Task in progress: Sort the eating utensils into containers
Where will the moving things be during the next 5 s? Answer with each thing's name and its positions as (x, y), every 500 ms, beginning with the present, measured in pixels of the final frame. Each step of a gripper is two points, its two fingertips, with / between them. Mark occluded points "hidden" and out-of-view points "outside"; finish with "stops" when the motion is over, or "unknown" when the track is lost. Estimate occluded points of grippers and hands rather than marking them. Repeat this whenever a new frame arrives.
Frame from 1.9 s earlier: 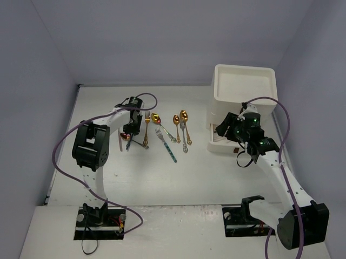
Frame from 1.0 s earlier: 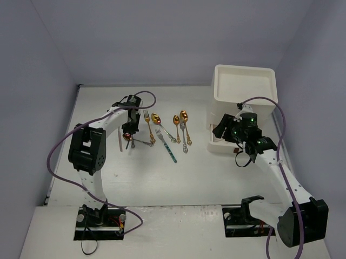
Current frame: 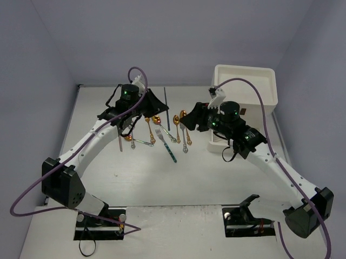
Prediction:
dark blue chopstick: (167, 110) (179, 110) (183, 115) (195, 130) (222, 135) (241, 139) (234, 137) (232, 137) (231, 135) hidden hidden
white bottom drawer: (236, 137) (236, 137) (236, 137) (236, 137) (236, 137) (236, 137) (236, 137) (236, 136) (235, 134) (234, 128) (234, 120)
robot's left gripper: (168, 109)/(169, 108) (180, 109)/(181, 109) (184, 114)/(185, 114) (156, 118)/(173, 118) (115, 134)/(134, 133) (106, 143)/(125, 142) stops
robot's right gripper: (180, 119)/(190, 118) (173, 120)/(181, 120) (179, 120)/(180, 120) (188, 136)/(189, 136) (222, 137)/(223, 139) (240, 135)/(240, 141) (241, 130)/(248, 139) (232, 146)/(246, 152) (227, 147)/(241, 152) (224, 134)/(238, 137) (227, 127)/(240, 129)

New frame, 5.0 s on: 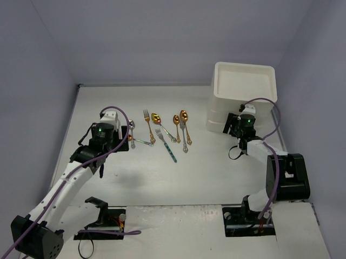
white middle drawer: (238, 108) (237, 105) (237, 105) (237, 105) (237, 105) (237, 105) (237, 105) (237, 105) (237, 105) (238, 107) (239, 115)
robot's right gripper: (227, 126)/(240, 129) (227, 122)/(240, 124) (233, 108)/(252, 112) (239, 124)/(251, 134) (241, 129)/(246, 135) (242, 124)/(245, 127) (239, 122)/(243, 125) (234, 114)/(243, 116) (234, 116)/(242, 118) (237, 117)/(239, 117) (239, 130)/(241, 130)

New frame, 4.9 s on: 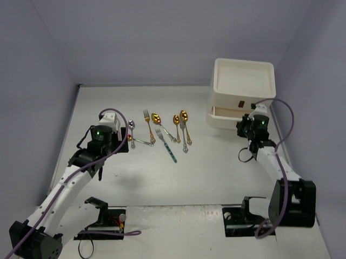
teal-handled fork: (166, 145) (166, 145) (166, 145) (166, 145) (166, 145) (166, 145) (166, 145) (176, 137) (226, 119) (241, 120) (237, 124)
white middle drawer: (238, 114) (239, 120) (239, 123) stops
robot's right gripper: (238, 126)/(240, 126) (239, 135)/(241, 136) (237, 139)/(242, 140) (231, 131)/(244, 133) (182, 135)/(195, 131) (165, 147)/(174, 142) (162, 145)/(164, 144) (171, 125)/(173, 124) (229, 115)/(231, 117) (245, 118)/(245, 121) (242, 102)/(246, 118)

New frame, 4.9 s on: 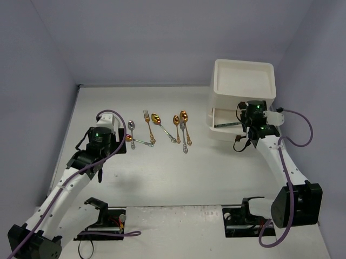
ornate silver fork: (184, 136) (184, 136) (184, 136) (184, 136) (184, 136) (184, 136) (193, 127) (214, 122) (239, 122) (237, 126) (236, 128)
robot's right gripper: (243, 106)/(246, 120) (212, 103)/(226, 111) (180, 125)/(192, 124) (180, 133)/(186, 133) (182, 132)/(186, 132) (182, 132)/(184, 132) (185, 115)/(187, 115) (223, 122)/(224, 123) (241, 119)/(242, 120) (244, 111)/(245, 118) (235, 105)/(242, 115)

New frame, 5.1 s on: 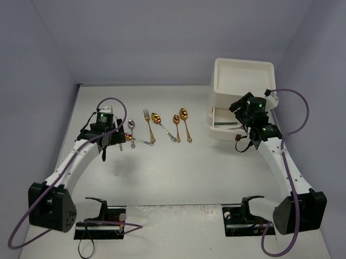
pink-handled fork: (119, 134) (119, 134) (118, 133) (118, 115) (142, 112) (144, 116) (166, 117) (203, 116) (230, 116) (233, 118) (236, 119)
robot's left gripper: (105, 142)/(121, 139) (115, 132)/(123, 130) (118, 133)/(119, 133) (117, 115)/(119, 115) (141, 112)/(143, 111) (144, 116)/(146, 115) (145, 120)/(148, 119) (119, 130)/(133, 128) (116, 142)/(130, 141) (117, 143)/(131, 142) (128, 134)/(141, 132)
robot's right gripper: (233, 105)/(242, 115) (225, 115)/(237, 121) (222, 118)/(234, 123) (180, 118)/(195, 117) (142, 126)/(156, 119) (139, 126)/(149, 121) (146, 128)/(148, 127) (190, 127)/(192, 128) (229, 115)/(230, 117) (239, 110)/(240, 119) (229, 104)/(240, 119)

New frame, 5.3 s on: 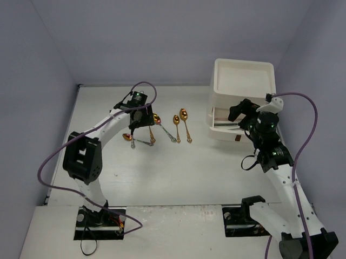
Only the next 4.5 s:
gold fork: (149, 127) (149, 127) (149, 125) (152, 111) (157, 103) (161, 109) (180, 116) (211, 119) (236, 120) (240, 120)
robot's left gripper: (139, 127)/(151, 125) (145, 129)/(153, 127) (148, 125)/(149, 125) (151, 104)/(152, 104) (159, 106)/(160, 106) (159, 106)/(160, 105) (163, 112)/(164, 111) (135, 121)/(149, 120) (112, 143)/(127, 142) (111, 141)/(125, 140)
robot's right gripper: (231, 108)/(250, 115) (224, 115)/(243, 117) (220, 118)/(239, 118) (194, 116)/(210, 110) (163, 119)/(178, 109) (155, 120)/(164, 114) (162, 118)/(164, 117) (211, 118)/(212, 119) (237, 118)/(238, 120) (237, 113)/(240, 120)

